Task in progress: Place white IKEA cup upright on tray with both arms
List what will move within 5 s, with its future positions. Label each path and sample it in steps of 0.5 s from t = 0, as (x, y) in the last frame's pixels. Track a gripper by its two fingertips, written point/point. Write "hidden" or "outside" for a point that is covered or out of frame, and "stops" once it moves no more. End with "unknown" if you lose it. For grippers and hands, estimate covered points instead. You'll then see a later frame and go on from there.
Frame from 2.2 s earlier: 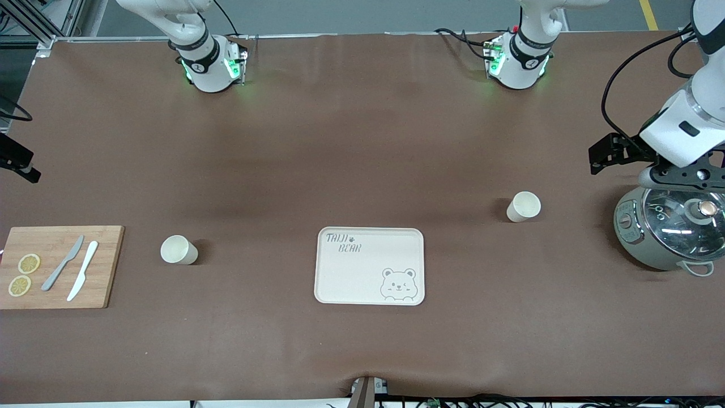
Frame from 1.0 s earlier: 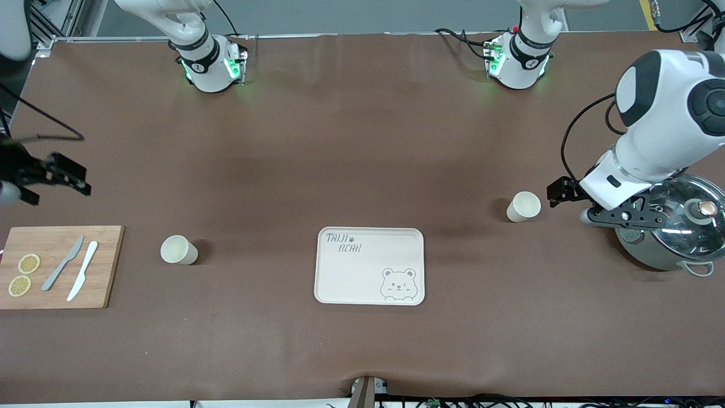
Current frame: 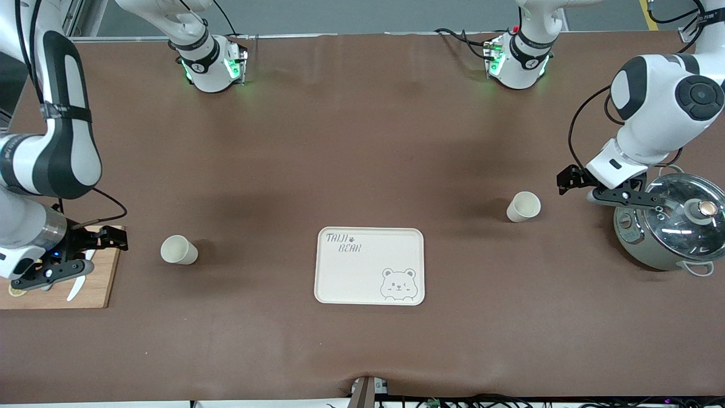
white cup: (523, 206) (523, 206) (523, 206) (523, 206) (523, 206) (523, 206) (523, 206) (525, 208) (523, 214) (480, 226) (434, 236)
robot's left gripper: (562, 192)/(598, 197) (555, 188)/(590, 192) (532, 197)/(564, 202) (523, 206)/(553, 211) (527, 207)/(557, 211) (523, 206)/(553, 209) (522, 206)/(551, 210) (526, 207)/(540, 210) (531, 220)/(532, 220) (493, 233)/(494, 233) (440, 239)/(441, 239)
robot's right gripper: (86, 258)/(125, 247) (110, 261)/(144, 249) (122, 263)/(154, 250) (135, 263)/(165, 250) (141, 262)/(171, 248) (146, 263)/(175, 249) (152, 263)/(180, 249) (156, 262)/(181, 250) (165, 259)/(177, 254) (171, 257)/(173, 256) (174, 255)/(175, 255)

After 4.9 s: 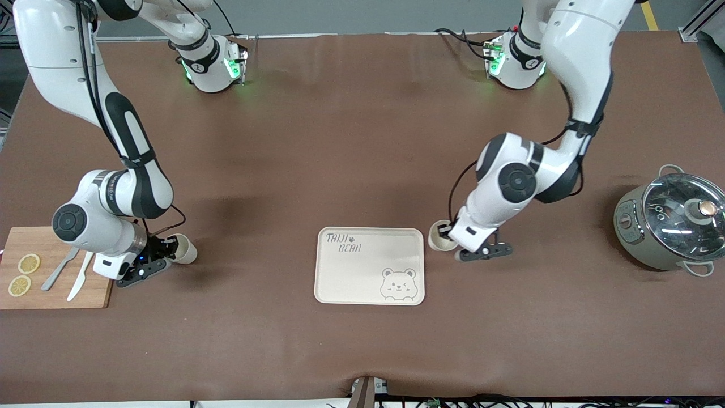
white cup: (179, 249) (186, 245) (224, 236) (285, 226) (322, 228) (339, 237) (339, 244) (336, 251) stops
white cup: (443, 236) (408, 237) (399, 240) (398, 247) stops
robot's left gripper: (451, 238)/(453, 238) (414, 240)/(415, 240) (407, 241)/(408, 241) (405, 248)/(406, 248) (410, 253)/(411, 253) (411, 254)/(412, 254) (399, 260)/(420, 255) (412, 244)/(445, 235) (472, 252)/(510, 245) (579, 246)/(622, 243) (584, 204)/(630, 202)
robot's right gripper: (172, 257)/(173, 256) (178, 250)/(179, 250) (216, 237)/(217, 237) (277, 222)/(279, 222) (318, 225)/(319, 225) (333, 231)/(334, 232) (337, 236)/(338, 237) (332, 247)/(333, 248) (326, 242)/(335, 253) (308, 229)/(330, 250) (229, 179)/(264, 197)

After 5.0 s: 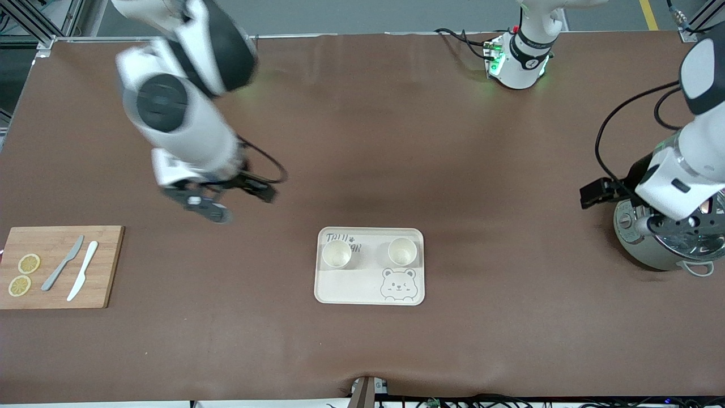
robot's left gripper: (584, 203)/(630, 201) (602, 162)/(651, 163) (609, 159)/(654, 159) (607, 158)/(653, 158) (615, 162)/(661, 162) (612, 166)/(659, 166) (618, 171)/(666, 174) (617, 171)/(666, 174) (601, 169)/(650, 173) stops
robot's right gripper: (228, 179)/(263, 197) (47, 190)/(91, 195) (46, 192)/(89, 195) (41, 192)/(84, 196) (35, 191)/(78, 196) (34, 191)/(77, 196) (31, 191)/(75, 196) (25, 190)/(69, 196) (24, 193)/(68, 199) (26, 194)/(70, 199) (29, 198)/(75, 200)

